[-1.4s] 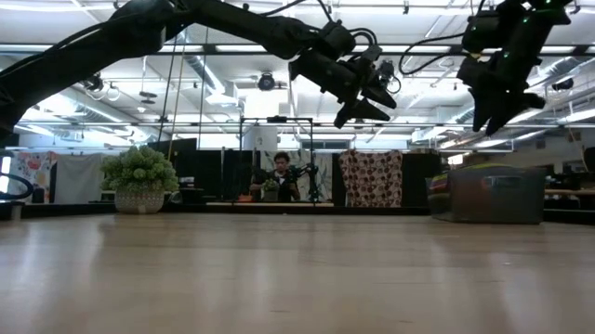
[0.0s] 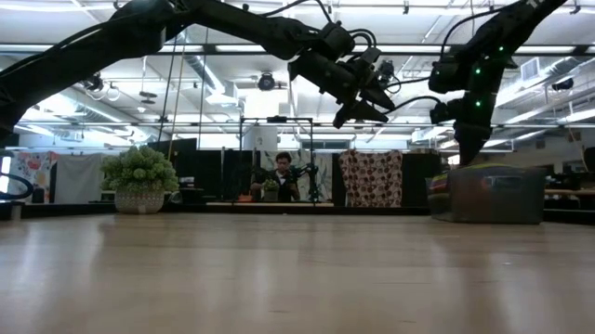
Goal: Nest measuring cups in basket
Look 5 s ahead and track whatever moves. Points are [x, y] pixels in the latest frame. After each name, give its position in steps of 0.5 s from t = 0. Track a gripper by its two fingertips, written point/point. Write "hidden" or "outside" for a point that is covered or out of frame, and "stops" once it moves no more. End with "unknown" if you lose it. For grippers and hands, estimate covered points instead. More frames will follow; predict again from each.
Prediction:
stack of colorful measuring cups: [483, 183] [484, 182] [484, 181] [484, 180] [484, 180] [486, 179] [488, 179] [488, 179] [489, 179] [492, 184] [494, 196]
robot's right gripper: [461, 168]/[462, 167] [468, 170]/[468, 170] [480, 171]/[480, 171] [467, 153]/[467, 153] [477, 162]/[477, 162] [491, 171]/[491, 171] [489, 167]/[489, 167] [491, 171]/[491, 171] [499, 178]/[499, 178] [507, 173]/[507, 173] [505, 172]/[505, 172]

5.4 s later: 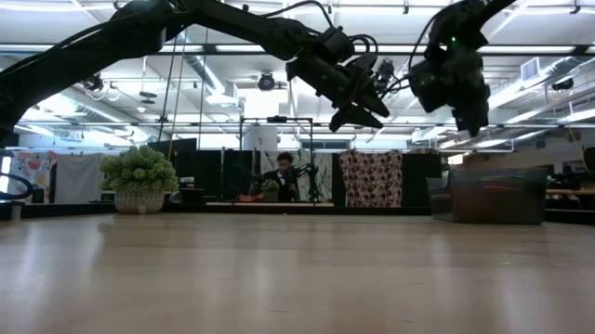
robot's left gripper: [382, 126]/[389, 116] [370, 136]/[377, 126] [366, 137]/[372, 129] [368, 135]/[374, 127] [368, 135]/[374, 127] [368, 135]/[374, 128] [331, 80]/[336, 70] outside outside outside outside
robot's right gripper: [471, 134]/[471, 134] [487, 123]/[487, 123] [500, 187]/[500, 187] [502, 206]/[502, 206] [505, 205]/[505, 205] [518, 200]/[518, 200] [502, 114]/[502, 114] [501, 28]/[501, 28] outside outside outside

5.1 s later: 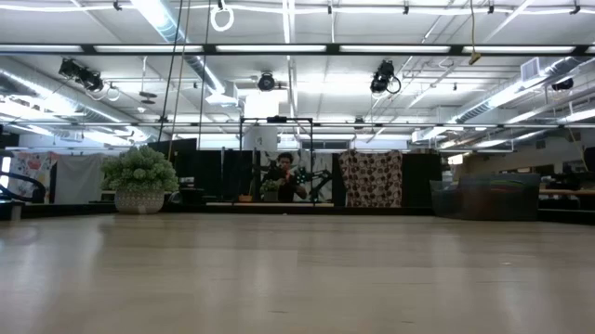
robot's left gripper: outside outside outside outside [150, 44]/[150, 44] [155, 86]/[154, 85] [146, 87]/[145, 85] [148, 81]/[146, 79] stops
robot's right gripper: outside outside [487, 19]/[487, 19] [465, 61]/[465, 61] [455, 94]/[455, 94] [455, 110]/[455, 110] [455, 114]/[455, 115] stops

